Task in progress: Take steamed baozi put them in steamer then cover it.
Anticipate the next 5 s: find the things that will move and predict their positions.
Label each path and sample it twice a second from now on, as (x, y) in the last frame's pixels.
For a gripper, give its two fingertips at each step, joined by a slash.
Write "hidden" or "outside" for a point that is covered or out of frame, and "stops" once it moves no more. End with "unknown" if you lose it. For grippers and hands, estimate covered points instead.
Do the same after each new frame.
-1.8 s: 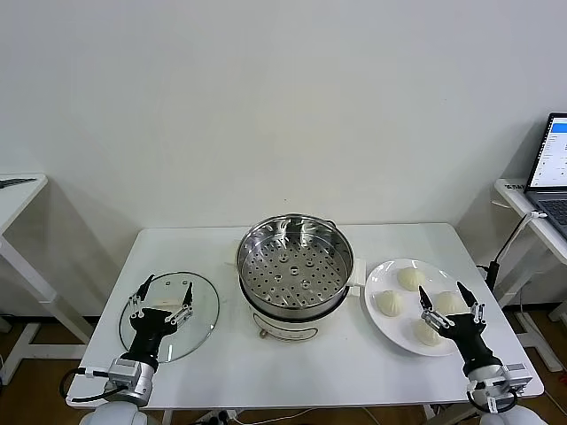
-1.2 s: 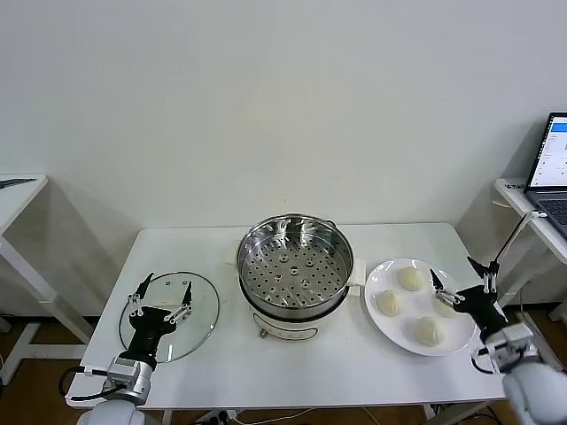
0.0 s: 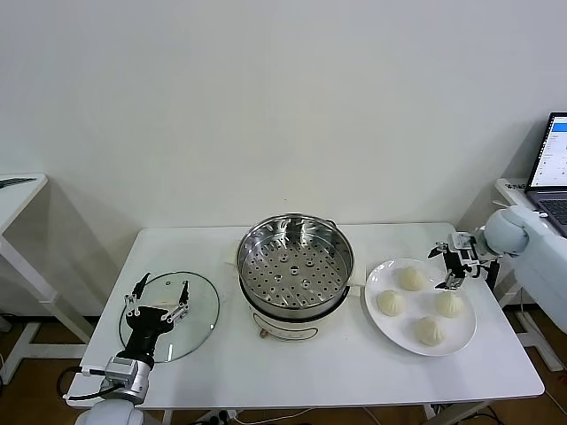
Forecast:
white baozi: (410, 278) (410, 278) (410, 278) (408, 278) (415, 259) (390, 227) (336, 220) (309, 229) (297, 238) (295, 243) (295, 243)
robot's left gripper: (146, 275)/(186, 282) (144, 276)/(184, 283) (140, 275)/(181, 282) (139, 274)/(180, 281) (141, 274)/(182, 281) (137, 274)/(179, 282) (128, 276)/(169, 283) (120, 278)/(161, 284) (117, 278)/(159, 285) (117, 280)/(158, 286) (125, 279)/(166, 286)
robot's right gripper: (433, 261)/(439, 290) (419, 263)/(427, 290) (414, 266)/(422, 293) (415, 270)/(421, 291) (416, 246)/(427, 269) (376, 213)/(400, 230) (317, 216)/(345, 224) (292, 230)/(318, 235) (289, 238)/(314, 244) (285, 235)/(315, 245) (342, 209)/(371, 230)

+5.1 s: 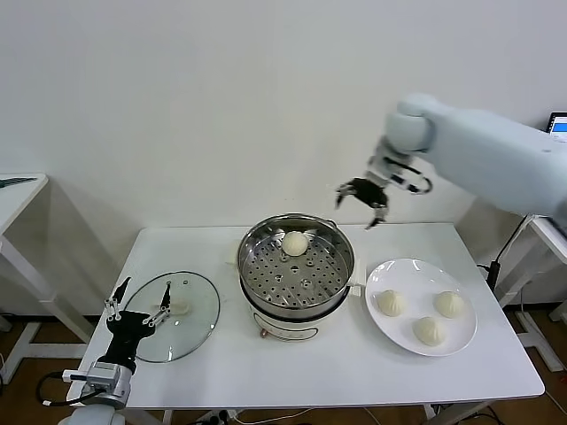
white baozi: (390, 303) (390, 303) (390, 303) (390, 303) (389, 302) (394, 296) (392, 271) (355, 248) (312, 249) (290, 257) (268, 264)
robot's left gripper: (127, 279)/(168, 286) (130, 279)/(171, 286) (131, 280)/(172, 287) (131, 281)/(171, 288) (131, 282)/(171, 289) (132, 282)/(172, 288) (132, 278)/(173, 286) (127, 273)/(168, 280) (118, 274)/(160, 280) stops
robot's right gripper: (360, 212)/(387, 235) (407, 253)/(423, 283) (404, 280)/(416, 310) (395, 289)/(405, 318) (391, 291)/(399, 316) (396, 289)/(403, 313) (394, 255)/(403, 281) (352, 233)/(361, 261) (298, 240)/(306, 266) (273, 248)/(278, 272) (278, 246)/(284, 275)

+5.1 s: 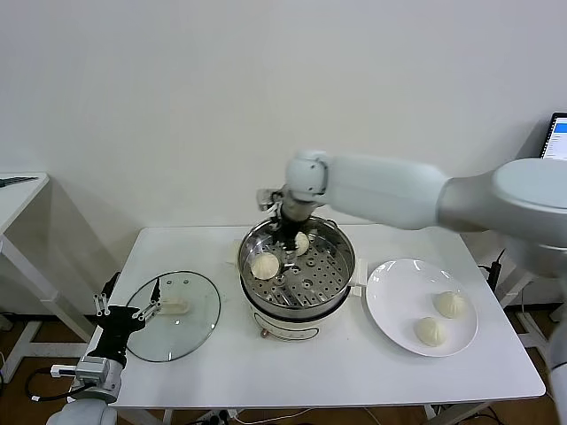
white baozi: (430, 330) (430, 330) (430, 330) (430, 330) (430, 330) (430, 327) (415, 267) (357, 240) (311, 247) (295, 277) (287, 289)
robot's right gripper: (288, 240)/(295, 269) (379, 241)/(389, 272) (430, 286)/(444, 319) (436, 310)/(449, 342) (429, 318)/(440, 348) (431, 316)/(440, 342) (410, 252)/(422, 279) (346, 221)/(371, 239) (300, 248)/(330, 254) (285, 277)/(315, 279) (278, 288)/(307, 289)

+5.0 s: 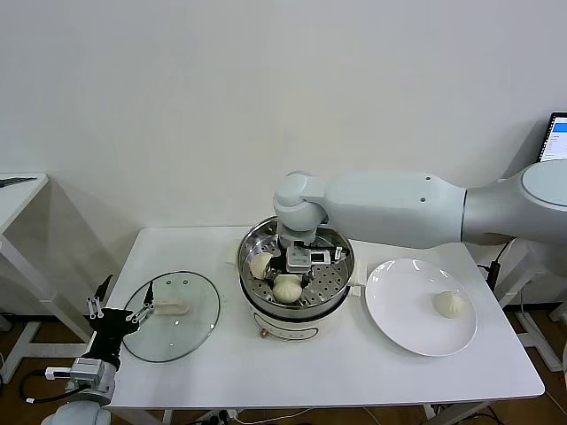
white baozi: (449, 304) (449, 304) (449, 304) (449, 304) (449, 304) (449, 304) (449, 304) (445, 300) (423, 279) (402, 258) (365, 245)
robot's left gripper: (108, 277)/(151, 283) (107, 276)/(150, 282) (110, 277)/(153, 283) (116, 275)/(159, 281) (117, 276)/(160, 282) (118, 276)/(161, 282) (118, 276)/(160, 283) (119, 276)/(162, 282) (119, 276)/(162, 282) (120, 273)/(163, 279) (115, 270)/(158, 276)
robot's right gripper: (278, 288)/(307, 289) (276, 288)/(312, 290) (321, 242)/(356, 256) (420, 242)/(444, 270) (456, 272)/(471, 302) (458, 289)/(470, 319) (452, 291)/(462, 321) (452, 296)/(459, 319) (454, 283)/(462, 307) (426, 245)/(434, 272) (370, 234)/(380, 262)

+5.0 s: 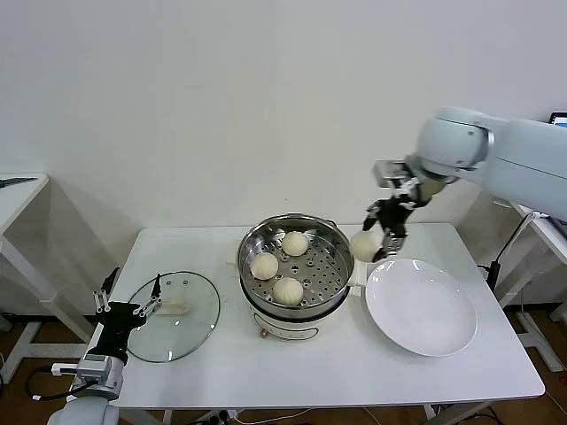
white baozi: (365, 245) (330, 253) (324, 262) (322, 268) stops
robot's left gripper: (115, 270)/(158, 276) (107, 269)/(151, 275) (105, 270)/(148, 275) (105, 271)/(148, 275) (106, 272)/(149, 277) (113, 273)/(156, 279) (120, 269)/(163, 276) (129, 267)/(171, 276) (129, 271)/(170, 281) (137, 287)/(165, 304) (157, 301)/(169, 319)
robot's right gripper: (370, 234)/(380, 262) (336, 242)/(345, 267) (331, 251)/(338, 275) (328, 257)/(335, 281) (329, 250)/(337, 278) (353, 222)/(357, 253) (377, 166)/(358, 194) (426, 180)/(392, 191) (450, 258)/(413, 256) (453, 280)/(416, 273) (452, 286)/(415, 278)

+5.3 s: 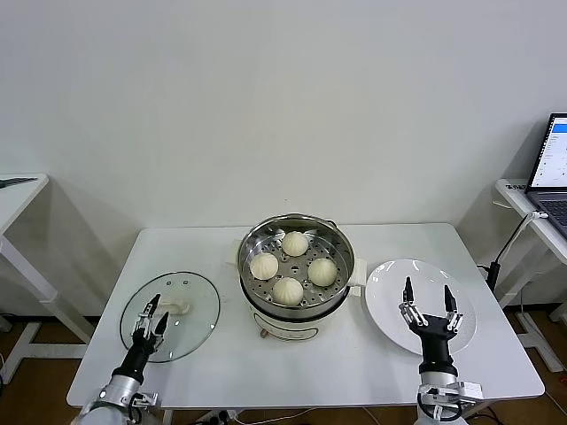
round glass lid: (169, 317) (169, 317) (169, 317) (163, 313) (158, 309) (170, 285) (193, 265) (247, 259) (265, 258) (282, 257) (296, 257)
robot's left gripper: (160, 298)/(169, 316) (161, 285)/(169, 303) (165, 279)/(172, 297) (168, 286)/(171, 293) (162, 283)/(163, 286) (134, 253)/(136, 256) (184, 230)/(185, 233) (247, 223)/(247, 226) (281, 215)/(281, 219) (297, 217)/(298, 221) (297, 221)/(297, 225)
robot's right gripper: (450, 288)/(413, 280) (451, 290)/(414, 282) (451, 292)/(413, 284) (448, 295)/(411, 287) (446, 294)/(409, 287) (449, 291)/(412, 284) (459, 291)/(420, 283) (465, 294)/(426, 285) (462, 296)/(424, 287) stops

